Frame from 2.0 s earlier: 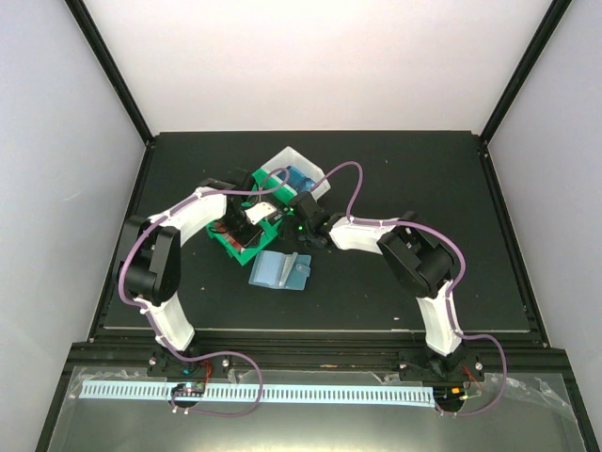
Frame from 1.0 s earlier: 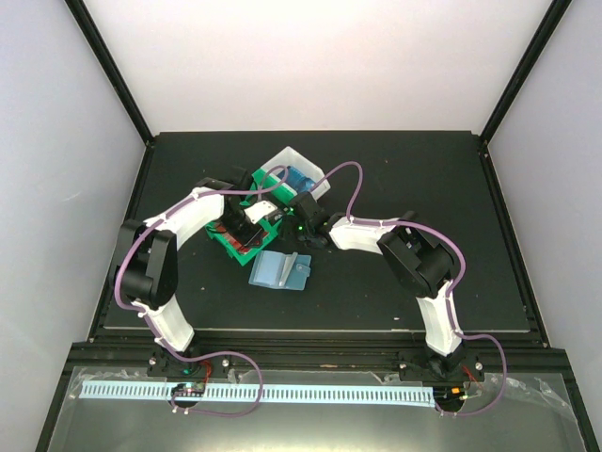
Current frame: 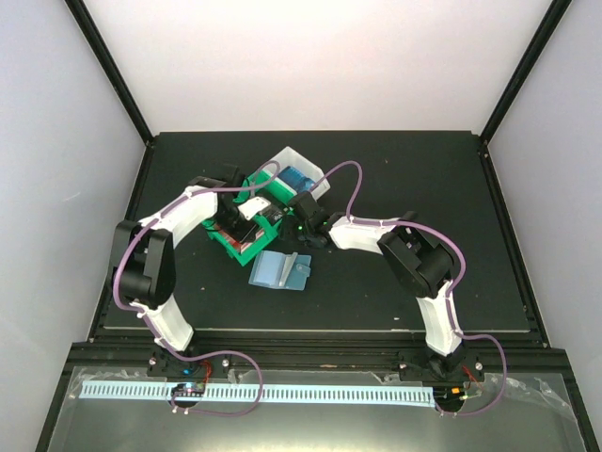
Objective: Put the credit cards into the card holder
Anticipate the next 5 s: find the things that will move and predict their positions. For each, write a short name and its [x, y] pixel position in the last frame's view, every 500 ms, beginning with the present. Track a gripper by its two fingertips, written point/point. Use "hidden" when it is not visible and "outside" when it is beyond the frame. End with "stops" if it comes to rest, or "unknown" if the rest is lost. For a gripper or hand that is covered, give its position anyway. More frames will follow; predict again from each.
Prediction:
red and white credit card: [237, 235] [242, 230] [247, 202] [267, 216] [274, 229] [281, 243] [290, 262] [292, 263] [302, 268] [305, 269] [307, 269]
blue card holder: [280, 270] [280, 270] [280, 270] [280, 270] [280, 270] [280, 270] [280, 270] [282, 271] [289, 271] [296, 272] [302, 272]
robot's left gripper: [253, 240]/[255, 241] [248, 231]/[249, 232] [242, 198]/[243, 198] [263, 222]/[263, 222] [265, 229]/[265, 228] [264, 243]/[266, 230] [238, 263]/[254, 256] [246, 270]/[264, 265] [257, 270]/[271, 268] [265, 273]/[279, 271] [272, 279]/[280, 278]
robot's right gripper: [279, 230]/[295, 234] [279, 230]/[296, 234] [285, 218]/[310, 221] [285, 223]/[294, 229] [280, 230]/[282, 234] [280, 235]/[280, 236] [294, 262]/[294, 262] [296, 264]/[297, 264] [311, 266]/[312, 266] [316, 265]/[316, 265] [310, 271]/[310, 271]

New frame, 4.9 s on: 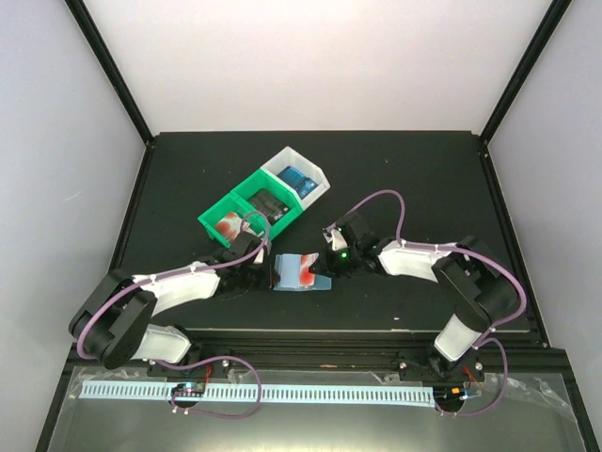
red and white credit card: [308, 269] [304, 270] [300, 270] [296, 270] stops
robot's left gripper: [272, 279]/[280, 278] [274, 280]/[280, 279] [274, 280]/[279, 279] [275, 281]/[281, 281] [276, 282]/[281, 282] [278, 283]/[282, 283] [278, 284]/[283, 284] [277, 276]/[285, 276] [280, 277]/[290, 275] [284, 276]/[293, 274] [290, 278]/[296, 277]
robot's right gripper: [310, 270]/[310, 270] [307, 272]/[307, 273] [299, 271]/[299, 272] [296, 264]/[310, 267] [299, 272]/[306, 272] [294, 272]/[307, 272] [289, 273]/[302, 271] [302, 271]/[309, 270] [306, 272]/[307, 272] stops

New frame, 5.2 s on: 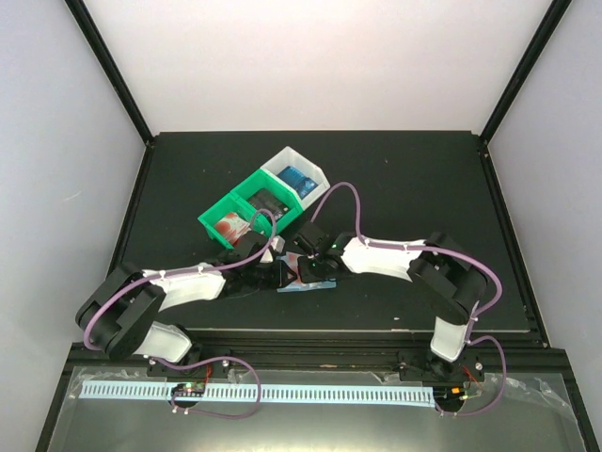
red and white credit card: [294, 267] [306, 265] [314, 267] [319, 268] stops
robot's left gripper: [293, 277]/[297, 277] [303, 274]/[313, 274] [317, 279]/[329, 279] [306, 248]/[324, 252] [274, 211]/[305, 226] [272, 191]/[296, 201] [267, 198]/[283, 203] [265, 203]/[282, 209] [271, 207]/[284, 209] [274, 208]/[285, 210] [262, 202]/[281, 207]
robot's right gripper: [306, 274]/[310, 274] [320, 258]/[328, 258] [338, 257]/[346, 258] [326, 256]/[334, 256] [322, 251]/[332, 251] [327, 247]/[336, 248] [313, 235]/[321, 236] [307, 227]/[316, 230] [295, 224]/[304, 226] [290, 227]/[298, 229] [290, 227]/[298, 229]

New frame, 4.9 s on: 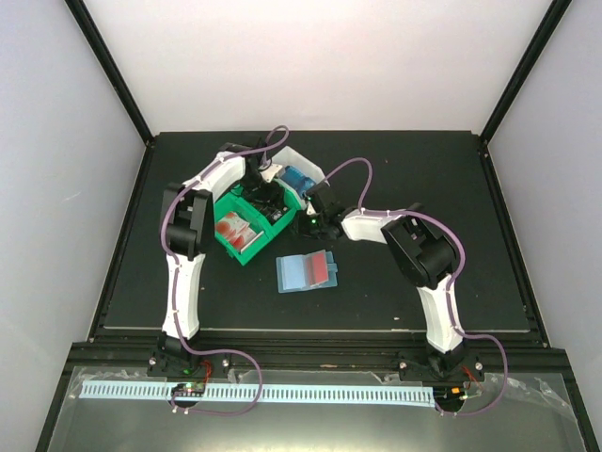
robot's left gripper: [264, 204]/[282, 208] [267, 204]/[281, 207] [273, 211]/[283, 212] [275, 216]/[281, 217] [282, 220]/[287, 220] [280, 222]/[289, 223] [280, 222]/[284, 223] stops
robot's right gripper: [289, 227]/[297, 229] [291, 220]/[304, 224] [296, 212]/[307, 217] stops

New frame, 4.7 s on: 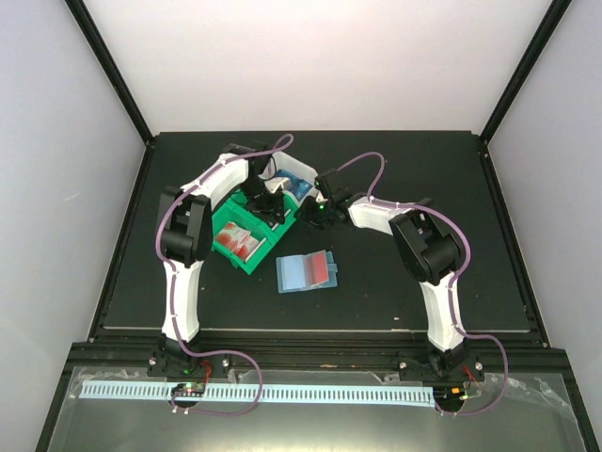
black credit card: [267, 211] [267, 211] [267, 211] [267, 210] [265, 209] [263, 207] [263, 205] [264, 202] [268, 195] [271, 187] [271, 182]
robot's left gripper: [278, 223]/[284, 223] [279, 221]/[282, 222] [278, 222]/[282, 222] [279, 221]/[281, 221] [276, 217]/[277, 217] [265, 209]/[266, 209] [265, 207]/[266, 208] [265, 202]/[265, 203] [264, 193]/[264, 193] [265, 187]/[266, 187] [266, 184]/[267, 183]
robot's right gripper: [296, 215]/[305, 219] [296, 215]/[305, 219] [296, 215]/[305, 219] [296, 215]/[304, 219] [296, 215]/[304, 219] [296, 214]/[304, 219] [296, 214]/[306, 219] [292, 191]/[306, 199] [279, 182]/[290, 195] [272, 177]/[280, 194] [273, 171]/[273, 189]

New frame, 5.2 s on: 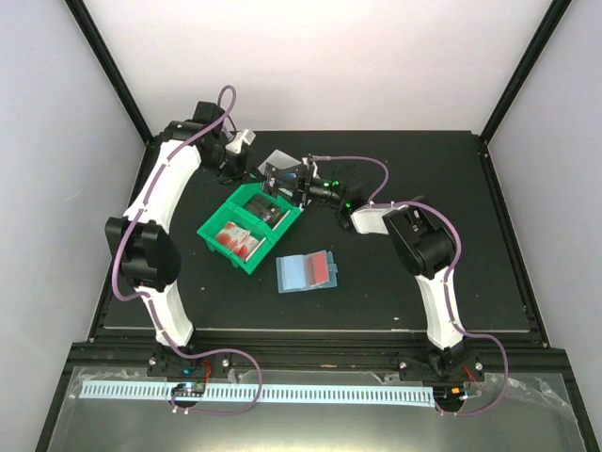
black credit card: [271, 180] [274, 177] [292, 222] [308, 256] [315, 266] [313, 268] [311, 269] [308, 270] [308, 272] [308, 273] [305, 276]
robot's left gripper: [263, 180]/[264, 180] [258, 183]/[265, 180] [255, 229]/[272, 225] [274, 256]/[292, 258] [277, 272]/[293, 273] [274, 281]/[287, 281] [277, 282]/[286, 283] [277, 282]/[286, 283] [279, 283]/[287, 283] [281, 284]/[290, 284] [282, 285]/[294, 285]
robot's right gripper: [273, 174]/[273, 186] [277, 178]/[277, 179] [286, 221]/[286, 221] [312, 261]/[312, 261] [316, 267]/[316, 267] [313, 268]/[313, 268] [310, 270]/[310, 270] [305, 271]/[306, 271] [300, 269]/[311, 272] [298, 268]/[314, 271] [294, 271]/[313, 273]

